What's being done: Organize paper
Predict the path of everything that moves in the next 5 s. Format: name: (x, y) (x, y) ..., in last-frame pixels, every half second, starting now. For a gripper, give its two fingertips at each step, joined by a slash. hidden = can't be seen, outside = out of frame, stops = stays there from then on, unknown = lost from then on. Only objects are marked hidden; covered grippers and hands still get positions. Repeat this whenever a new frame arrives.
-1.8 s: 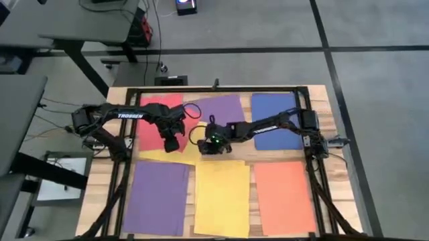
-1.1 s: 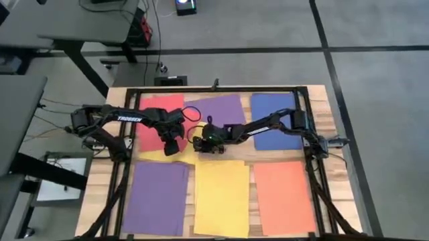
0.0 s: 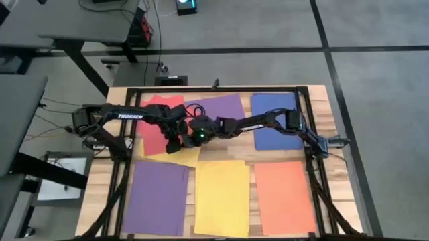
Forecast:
yellow paper sheet: (171, 139) (171, 139) (169, 139) (167, 138) (167, 138) (172, 139) (190, 140) (208, 148) (230, 186) (230, 197) (224, 201)
left gripper: (177, 141)/(180, 134) (177, 141)/(180, 134) (176, 141)/(179, 134) (175, 142)/(178, 135) (175, 142)/(178, 135) (175, 140)/(178, 133) (173, 128)/(177, 120) (173, 119)/(176, 111) (174, 120)/(176, 116) (172, 123)/(173, 119) (169, 125)/(170, 121)
right gripper: (184, 146)/(182, 138) (200, 148)/(196, 140) (191, 149)/(188, 141) (188, 147)/(186, 140) (188, 146)/(186, 141) (192, 144)/(191, 141) (212, 140)/(210, 138) (229, 141)/(228, 139) (238, 159)/(236, 158) (230, 168)/(228, 166) (218, 173)/(217, 171)

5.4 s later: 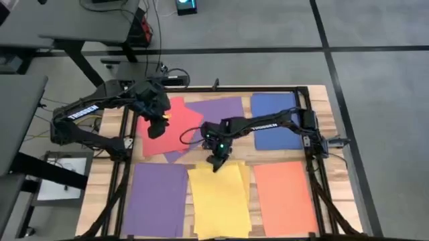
left gripper: (168, 125)/(169, 122) (168, 125)/(169, 122) (168, 125)/(169, 122) (170, 126)/(171, 123) (178, 144)/(179, 138) (190, 171)/(191, 163) (193, 177)/(194, 168) (196, 180)/(197, 170) (197, 180)/(199, 171) (196, 178)/(197, 169) (185, 162)/(187, 153)
right gripper: (215, 172)/(213, 171) (219, 171)/(215, 168) (221, 169)/(215, 163) (230, 155)/(223, 149) (244, 159)/(239, 152) (260, 180)/(257, 171) (259, 181)/(256, 171) (256, 181)/(253, 171) (252, 180)/(250, 171) (253, 178)/(251, 169) (254, 166)/(249, 157)

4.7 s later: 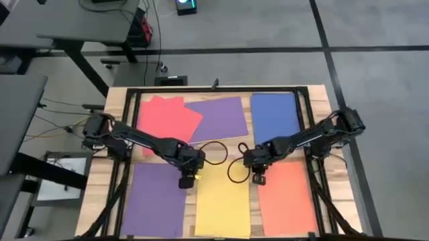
left gripper: (194, 177)/(196, 168) (180, 151)/(181, 144) (180, 138)/(183, 130) (191, 133)/(194, 125) (202, 128)/(206, 119) (204, 129)/(208, 119) (203, 129)/(207, 119) (203, 129)/(207, 119) (202, 129)/(206, 119) (203, 133)/(206, 124) (204, 137)/(206, 129)
right gripper: (255, 177)/(253, 167) (253, 158)/(247, 151) (249, 145)/(243, 138) (245, 135)/(239, 127) (240, 125)/(236, 117) (239, 123)/(235, 114) (238, 125)/(234, 117) (236, 129)/(233, 121) (233, 133)/(231, 125) stops

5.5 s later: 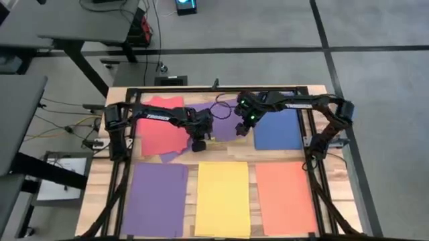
purple paper sheet: (214, 122) (221, 110) (223, 99) (223, 97) (223, 96) (224, 96) (224, 96) (227, 93) (228, 93) (229, 102) (240, 117)
left gripper: (204, 141)/(206, 135) (209, 126)/(210, 122) (210, 118)/(211, 115) (211, 117)/(211, 114) (211, 116)/(212, 113) (212, 115)/(212, 112) (211, 116)/(212, 113) (213, 114)/(214, 111) (214, 118)/(215, 112) (205, 126)/(205, 116) (184, 130)/(182, 121)
right gripper: (237, 135)/(236, 127) (251, 114)/(252, 109) (262, 101)/(267, 96) (262, 101)/(267, 95) (258, 104)/(264, 96) (251, 99)/(259, 90) (256, 96)/(263, 88) (251, 95)/(259, 89) (243, 100)/(247, 97) (241, 106)/(243, 104) (238, 119)/(239, 117)

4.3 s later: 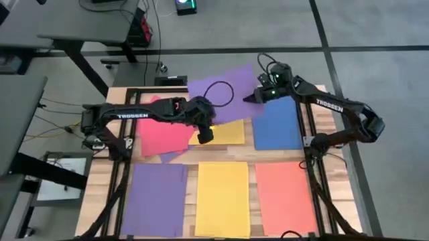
purple paper sheet: (225, 96) (236, 111) (222, 131) (186, 167) (165, 188) (159, 192) (157, 197) (156, 200) stops
left gripper: (213, 125)/(214, 114) (192, 128)/(192, 119) (174, 130)/(173, 122) (159, 131)/(158, 123) (152, 132)/(151, 125) (151, 133)/(150, 126) (151, 133)/(150, 126) (152, 133)/(152, 126) (155, 133)/(154, 127) (154, 135)/(153, 128) (151, 135)/(150, 129)
right gripper: (243, 100)/(245, 98) (239, 114)/(241, 112) (218, 133)/(220, 131) (186, 167)/(186, 166) (172, 182)/(170, 180) (169, 178)/(168, 176) (169, 179)/(168, 177) (170, 182)/(166, 182) (172, 180)/(164, 180) (179, 180)/(171, 174) (188, 188)/(184, 179)

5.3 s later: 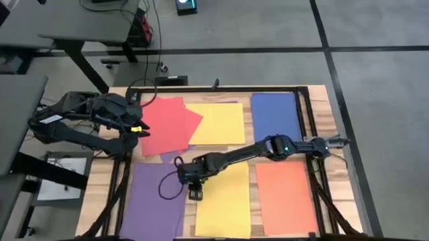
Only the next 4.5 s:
left gripper: (150, 135)/(150, 128) (150, 135)/(150, 128) (151, 135)/(150, 128) (151, 135)/(150, 128) (150, 135)/(149, 129) (151, 141)/(150, 134) (148, 164)/(147, 157) (144, 201)/(141, 196) (139, 238)/(134, 234) (144, 240)/(137, 237)
right gripper: (189, 190)/(186, 181) (184, 194)/(180, 186) (179, 203)/(173, 197) (176, 219)/(166, 218) (179, 219)/(170, 215) (183, 193)/(177, 187) (187, 162)/(182, 155) (186, 164)/(182, 157) (186, 167)/(182, 159) (184, 168)/(180, 160)

